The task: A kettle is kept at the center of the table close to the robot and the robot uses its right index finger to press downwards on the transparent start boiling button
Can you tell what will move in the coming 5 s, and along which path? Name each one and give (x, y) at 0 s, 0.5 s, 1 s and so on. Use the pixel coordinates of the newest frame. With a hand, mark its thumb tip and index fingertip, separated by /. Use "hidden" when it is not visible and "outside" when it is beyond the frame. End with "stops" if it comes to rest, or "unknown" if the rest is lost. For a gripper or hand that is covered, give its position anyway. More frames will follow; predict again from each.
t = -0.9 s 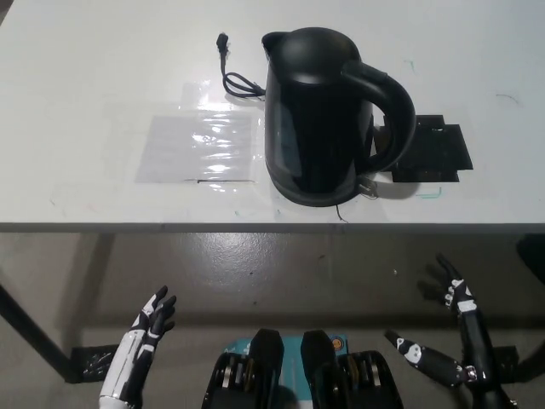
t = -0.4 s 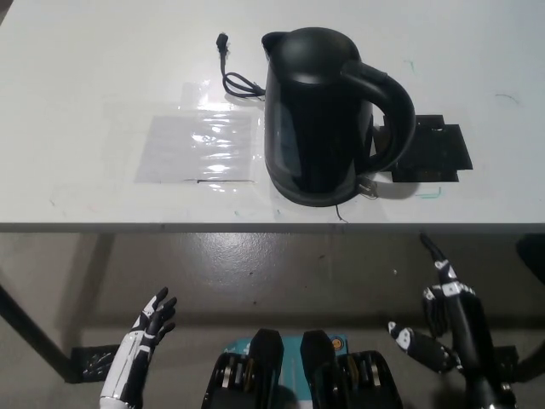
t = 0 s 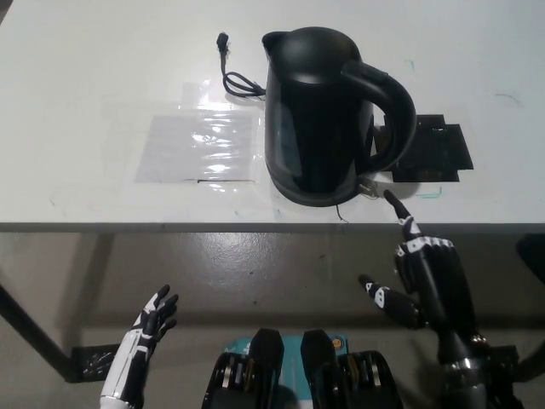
left robot hand: (155, 312)/(168, 286) (156, 311)/(169, 283) (158, 308)/(169, 279) (158, 308)/(170, 279) (158, 308)/(170, 279) (159, 308)/(172, 279) (159, 307)/(171, 279) (159, 307)/(171, 279) (159, 307)/(171, 278) (159, 305)/(172, 277) (160, 302)/(173, 273)
right robot hand: (360, 278)/(386, 192) (357, 285)/(370, 199) (356, 279)/(368, 193) (358, 274)/(368, 189) (361, 270)/(371, 186) (363, 272)/(372, 187) (364, 271)/(374, 187) (369, 267)/(380, 182) (367, 261)/(378, 177) (365, 257)/(375, 175) (364, 257)/(373, 175)

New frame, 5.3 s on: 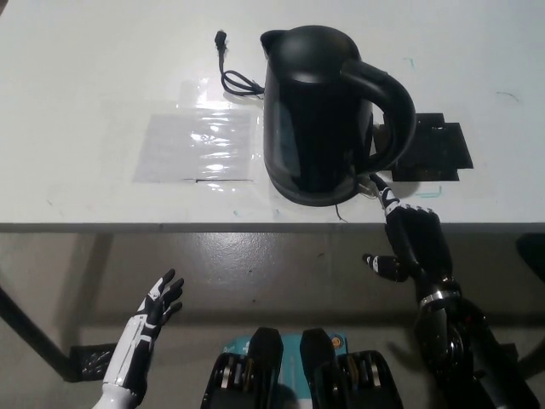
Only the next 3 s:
right robot hand: (364, 257)/(371, 176) (362, 261)/(368, 177) (361, 266)/(367, 181) (365, 267)/(372, 181) (359, 242)/(396, 155) (396, 301)/(440, 199) (413, 333)/(467, 245)

